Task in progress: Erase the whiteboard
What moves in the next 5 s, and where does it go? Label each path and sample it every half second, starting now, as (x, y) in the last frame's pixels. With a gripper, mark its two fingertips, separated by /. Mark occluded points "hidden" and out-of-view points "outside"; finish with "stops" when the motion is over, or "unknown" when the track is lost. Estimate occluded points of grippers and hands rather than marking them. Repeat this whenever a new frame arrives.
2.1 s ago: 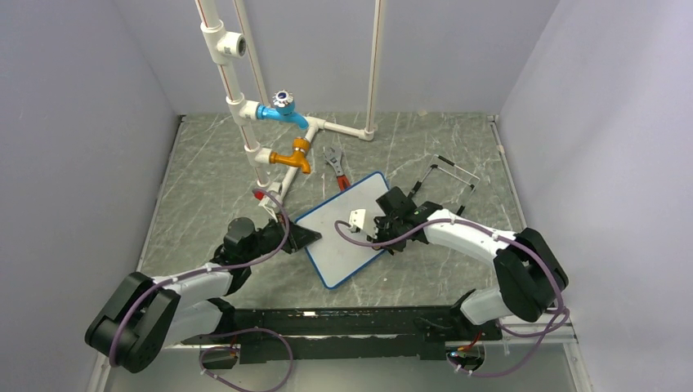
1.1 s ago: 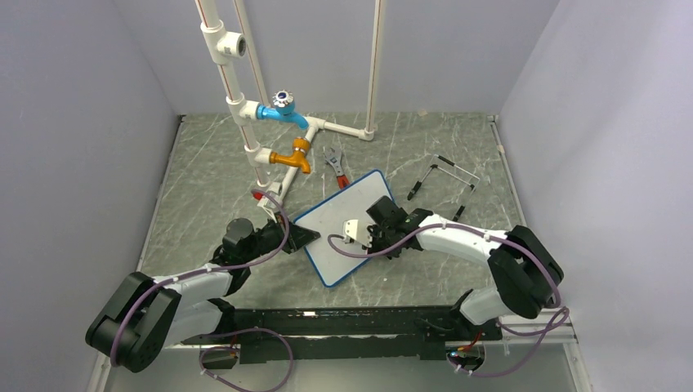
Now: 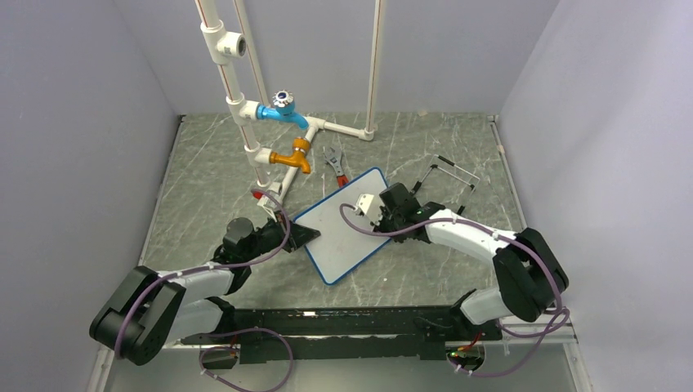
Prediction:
yellow and black eraser: (392, 232) (391, 234) (401, 226) (396, 229) (406, 220) (395, 233) (404, 229) (397, 241) (403, 238) (403, 233) (390, 235)
robot's right gripper: (392, 231)/(392, 230) (393, 235)/(393, 234) (404, 220)/(405, 219) (393, 238)/(394, 237) (408, 218)/(408, 218) (398, 234)/(398, 233) (406, 228)/(406, 227) (401, 240)/(401, 239) (403, 239)/(403, 238) (404, 234)/(404, 233) (390, 238)/(391, 237)

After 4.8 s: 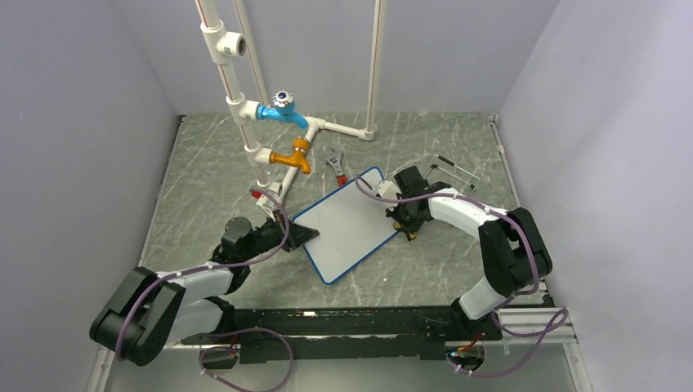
yellow and black eraser: (404, 230) (364, 226) (372, 197) (356, 205) (383, 231) hidden (336, 256) hidden hidden hidden hidden
robot's right gripper: (405, 230)/(406, 229) (367, 225)/(368, 225) (378, 193)/(379, 193) (349, 213)/(350, 212) (391, 229)/(391, 229) (393, 223)/(393, 222) (352, 237)/(353, 236) (348, 250)/(349, 249) (360, 203)/(360, 202) (325, 228)/(325, 227) (390, 213)/(390, 212)

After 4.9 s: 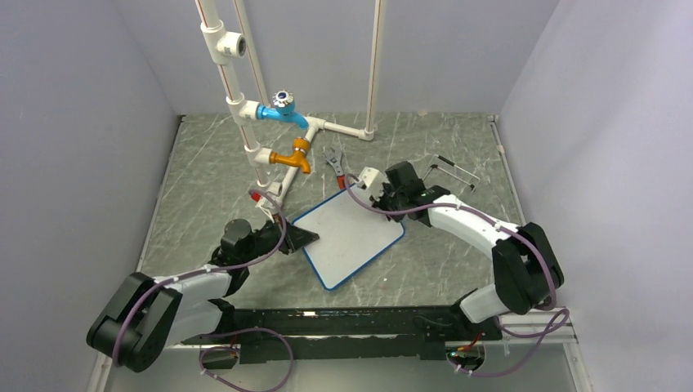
blue-framed whiteboard: (351, 228) (346, 232) (341, 235) (338, 234) (340, 234) (342, 235) (345, 237) (346, 240) (353, 239) (360, 244) (366, 251)
yellow and black eraser: hidden hidden (415, 243) (420, 245) (415, 250) (409, 255) stops
robot's left gripper: (317, 235)/(318, 235) (314, 240)/(314, 240) (306, 240)/(306, 241) (304, 239)/(305, 240) (303, 241)/(304, 242) (305, 240)/(305, 240) (309, 243)/(309, 243) (309, 245)/(309, 245) (315, 238)/(315, 239) (331, 244)/(331, 245) (331, 245)/(332, 246)
robot's right gripper: (385, 210)/(386, 209) (412, 223)/(413, 222) (416, 249)/(418, 245) (409, 256)/(418, 239) (406, 271)/(411, 252) (404, 273)/(409, 251) (404, 273)/(408, 250) (413, 251)/(420, 226) (396, 218)/(395, 182) (372, 233)/(367, 209) (369, 240)/(367, 230)

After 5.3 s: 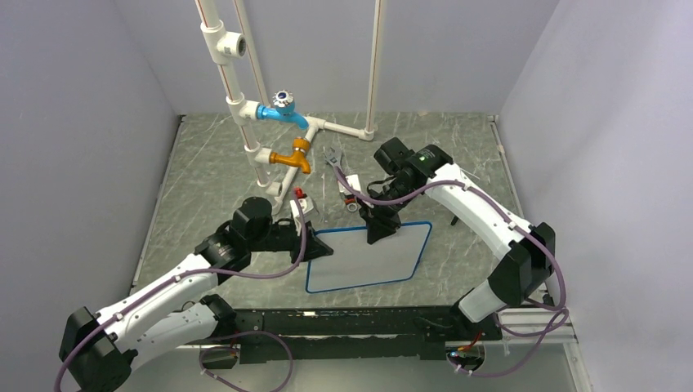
blue-framed whiteboard: (367, 256) (377, 256) (419, 228) (464, 183) (461, 183) stops
robot's left gripper: (332, 248)/(332, 249) (333, 243)/(335, 248) (310, 211)/(325, 242) (301, 224)/(319, 251) (302, 224)/(319, 251) (302, 224)/(319, 251) (303, 225)/(320, 252) (304, 225)/(321, 252) (298, 224)/(317, 249) (251, 212)/(281, 226) (237, 212)/(270, 225)
robot's right gripper: (368, 242)/(367, 238) (373, 244)/(373, 244) (419, 219)/(419, 218) (464, 172)/(465, 172) (460, 169)/(461, 169) (456, 168)/(457, 168) (456, 169)/(462, 163) (455, 160)/(471, 145) (464, 136)/(491, 115) (444, 172)/(475, 166) (448, 183)/(479, 184)

